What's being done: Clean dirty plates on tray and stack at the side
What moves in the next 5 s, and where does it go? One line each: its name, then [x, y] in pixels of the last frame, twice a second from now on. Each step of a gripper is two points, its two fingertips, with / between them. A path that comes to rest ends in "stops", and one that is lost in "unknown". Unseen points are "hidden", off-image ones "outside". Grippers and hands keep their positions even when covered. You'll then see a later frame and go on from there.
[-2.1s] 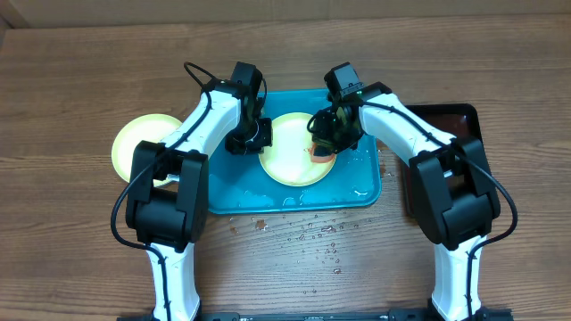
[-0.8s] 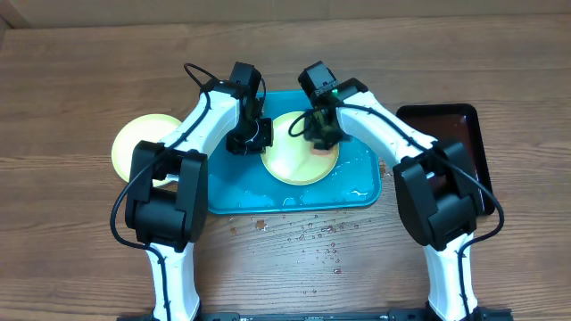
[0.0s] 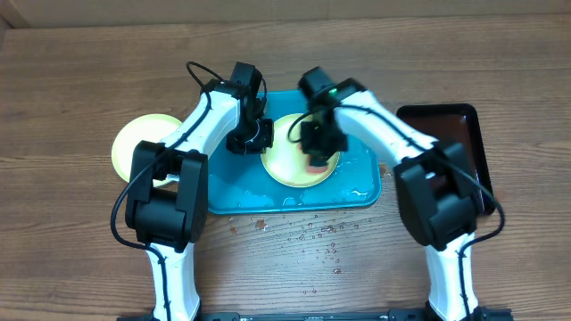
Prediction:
yellow plate: [300, 150] [278, 136] [263, 122] [257, 91] [216, 103] [174, 114] [151, 135] [150, 147] stops
red and dark green sponge: [316, 157] [365, 83] [394, 83] [394, 86] [396, 88] [397, 90] [397, 91] [402, 96] [428, 119] [448, 149] [445, 157]
robot's left gripper: [263, 151]/[263, 151] [240, 127]/[240, 127] [231, 108]/[231, 108] [234, 87]/[234, 88] [240, 106]/[240, 106] [150, 124]/[150, 124] [107, 162]/[108, 162] [113, 166]/[126, 157] [135, 107]/[162, 98] [167, 93]/[211, 89] [167, 93]/[211, 89]
robot's right gripper: [318, 155]/[318, 155] [372, 85]/[372, 85] [397, 85]/[397, 85] [398, 87]/[398, 87] [400, 90]/[400, 90] [401, 92]/[401, 92] [401, 94]/[401, 94] [402, 94]/[402, 94] [432, 116]/[432, 116] [454, 153]/[455, 153] [434, 155]/[464, 155]

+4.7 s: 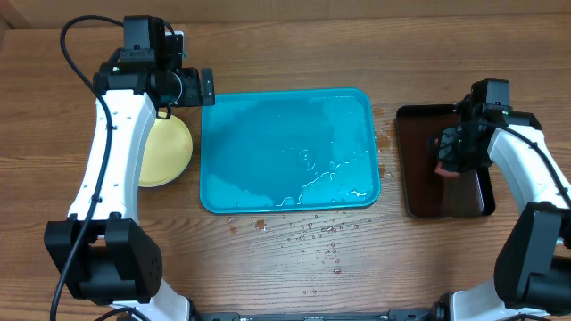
robot's right gripper: [449, 158]/[451, 158] [427, 156]/[471, 155] [461, 114]/[523, 108] [473, 201]/[545, 198] [468, 209]/[538, 206] [455, 173]/[523, 163] [418, 181]/[473, 165] [413, 185]/[465, 171] [414, 182]/[465, 169] [415, 184]/[462, 176] [415, 184]/[462, 176]

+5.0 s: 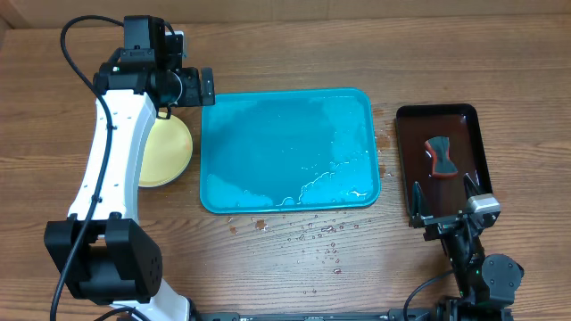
robot's left gripper: [167, 93]/[211, 89] [167, 93]/[211, 89] [156, 71]/[204, 71] [161, 146]/[208, 149] [164, 177]/[212, 182] [163, 185]/[212, 192] stops

